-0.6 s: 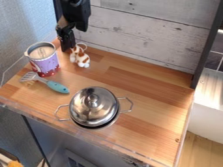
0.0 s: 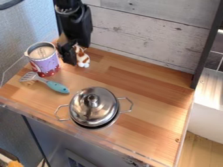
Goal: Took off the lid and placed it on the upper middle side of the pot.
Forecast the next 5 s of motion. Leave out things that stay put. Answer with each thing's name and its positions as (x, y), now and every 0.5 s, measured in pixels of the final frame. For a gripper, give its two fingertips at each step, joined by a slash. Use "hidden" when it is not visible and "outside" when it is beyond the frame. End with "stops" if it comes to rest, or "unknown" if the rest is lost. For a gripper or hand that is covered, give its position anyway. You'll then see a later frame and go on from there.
round steel lid: (93, 106) (93, 106) (93, 106) (93, 107) (93, 106) (90, 98) (90, 78) (99, 74) (108, 69) (112, 67) (113, 67)
black robot gripper: (71, 65)/(75, 55) (77, 81)/(81, 68) (83, 96)/(87, 82) (88, 112)/(94, 95) (91, 107)/(93, 100) (88, 101)/(91, 93) (88, 83)/(91, 76) (98, 77)/(100, 70) (107, 71)/(109, 65) (109, 71)/(114, 61) (105, 67)/(113, 55)

